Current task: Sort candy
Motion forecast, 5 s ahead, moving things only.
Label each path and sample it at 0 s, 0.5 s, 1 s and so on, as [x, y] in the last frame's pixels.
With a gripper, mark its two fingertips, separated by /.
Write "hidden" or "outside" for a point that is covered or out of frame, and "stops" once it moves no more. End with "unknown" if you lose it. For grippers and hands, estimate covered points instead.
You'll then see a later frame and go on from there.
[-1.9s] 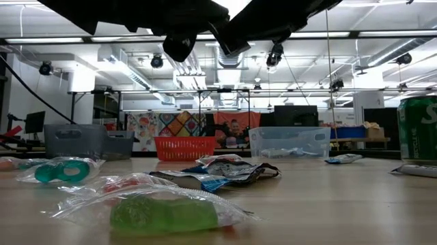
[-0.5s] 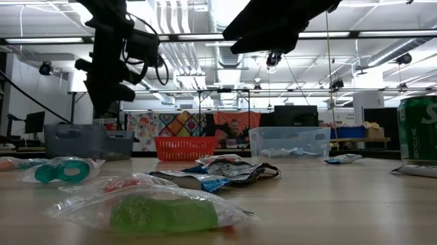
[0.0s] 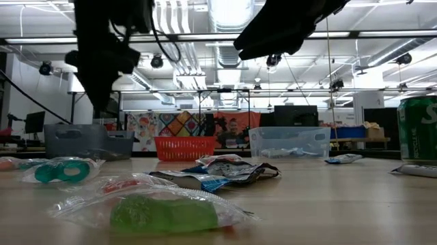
teal gummy in clear wrapper: [75, 162] [75, 162] [75, 162] [78, 160] [81, 159] [153, 103] [172, 121] hidden hidden hidden hidden
robot's left gripper: [97, 106]/[103, 109] [62, 117]/[66, 122] [64, 140]/[66, 147] [68, 163]/[71, 169] [86, 156]/[86, 157] [153, 99]/[153, 99] [186, 113]/[186, 113] [180, 124]/[182, 125] [189, 114]/[191, 114] [196, 100]/[197, 98] [212, 97]/[215, 95]
robot's right gripper: [239, 47]/[243, 57] [238, 49]/[241, 58] [238, 49]/[241, 59] [238, 49]/[241, 59] [239, 51]/[242, 61] [244, 57]/[245, 65] [249, 63]/[251, 71] [251, 65]/[255, 75] [379, 108]/[384, 125] outside outside

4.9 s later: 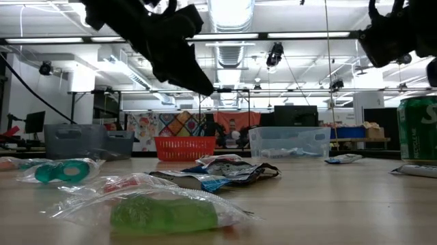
empty clear wrapper: hidden hidden hidden [212, 152] [143, 102] [99, 129] [98, 133] hidden hidden hidden hidden
orange gummy in clear wrapper: [5, 164] [5, 164] [5, 164] [5, 164] [5, 164] [5, 164] [5, 164] [5, 164] [5, 163] [10, 156] [69, 123]
robot's left gripper: [210, 93]/[212, 91] [210, 134]/[216, 137] [206, 157]/[213, 163] [212, 147]/[213, 147] [142, 96]/[142, 96] [96, 119]/[99, 121] [108, 110]/[115, 109] [31, 112]/[38, 111] outside outside [68, 114]/[68, 114]
robot's right gripper: outside [404, 116]/[408, 124] [396, 115]/[400, 123] [388, 113]/[393, 122] [362, 109]/[367, 117] [360, 108]/[363, 116] [337, 114]/[336, 117] [317, 118]/[315, 119] [313, 116]/[310, 120] stops

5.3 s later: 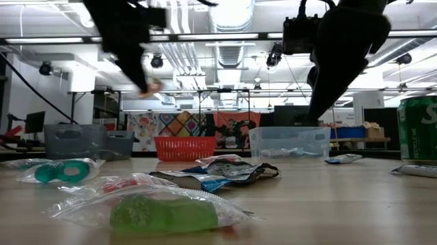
blue and white candy packet: [343, 159] [343, 159] [343, 159] [343, 159] [343, 159] [343, 159] [344, 159] [339, 151] [317, 134] [290, 115] [279, 122]
robot's left gripper: [146, 92]/[146, 92] [183, 119]/[183, 119] [173, 139]/[174, 140] [170, 132]/[174, 133] [190, 95]/[193, 94] [194, 78]/[195, 76] [200, 76]/[202, 74] [203, 75]/[205, 74] [195, 63]/[196, 60] [190, 58]/[190, 53] [185, 72]/[186, 67]
robot's right gripper: [315, 113]/[312, 119] [320, 105]/[315, 117] [315, 102]/[312, 115] [340, 111]/[344, 121] [333, 126]/[342, 123] [348, 144]/[336, 138] [349, 161]/[340, 156] [341, 155]/[340, 154] [276, 108]/[275, 109] [268, 93]/[268, 93] [273, 105]/[278, 104]

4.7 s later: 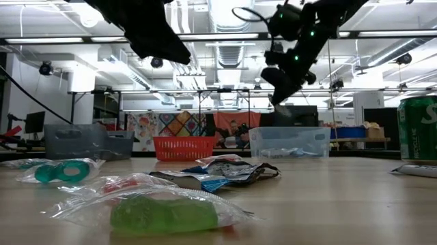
blue and white candy packet: [279, 107] [279, 132] [279, 152] stops
red gummy in clear wrapper: [219, 161] [219, 161] [219, 161] [220, 159] [216, 145] [192, 107] [179, 125] hidden hidden hidden hidden
robot's left gripper: [188, 60]/[188, 56] [187, 86]/[189, 81] [213, 129]/[215, 127] [214, 158]/[219, 160] [208, 156]/[208, 156] [185, 104]/[185, 104] [175, 124]/[177, 124] [177, 121]/[181, 122] [188, 94]/[191, 92] [172, 75]/[172, 65] [86, 79]/[85, 60]
robot's right gripper: [275, 101]/[277, 101] [265, 100]/[271, 101] [259, 81]/[263, 86] [263, 70]/[266, 76] [267, 64]/[269, 70] [263, 61]/[267, 67] [262, 64]/[267, 69] [259, 76]/[264, 80] [259, 85]/[263, 88] [273, 56]/[273, 71] [358, 80]/[355, 93]

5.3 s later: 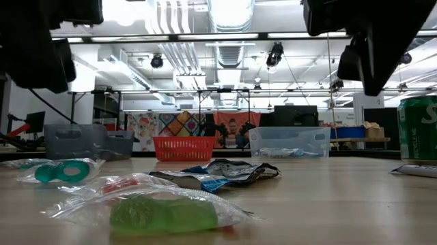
robot's left gripper: [55, 87]/[48, 69] outside outside outside outside outside outside outside [126, 100]/[126, 100] [104, 115]/[111, 115] [129, 90]/[137, 87]
robot's right gripper: [379, 78]/[373, 91] [388, 88]/[379, 99] [379, 90]/[372, 99] [374, 91]/[368, 99] [354, 94]/[350, 100] [350, 94]/[346, 100] [323, 84]/[317, 89] [256, 41]/[252, 45] [247, 84]/[246, 86] [261, 112]/[261, 114] [348, 110]/[351, 117]

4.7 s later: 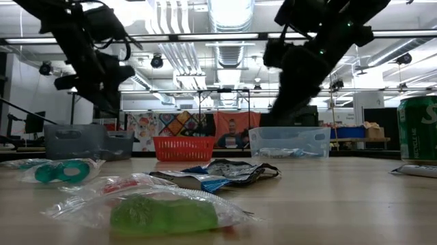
white candy bar with blue end: [423, 171] [423, 171] [423, 171] [422, 171] [421, 171] [376, 170] [341, 168] [341, 168] [341, 168] [334, 167] [327, 166]
robot's left gripper: [109, 110]/[118, 109] [148, 77]/[154, 72] [173, 44]/[176, 33] [181, 50]/[185, 37] [181, 48]/[184, 33] [180, 49]/[184, 35] [181, 57]/[186, 45] [183, 63]/[188, 51] [188, 67]/[193, 55] stops
robot's right gripper: [270, 120]/[271, 122] [382, 96]/[387, 103] outside outside [432, 171]/[430, 164] [349, 164]/[350, 162] [323, 122]/[323, 122] [316, 117]/[316, 117] [325, 129]/[325, 129] [330, 165]/[333, 163] [330, 188]/[333, 186]

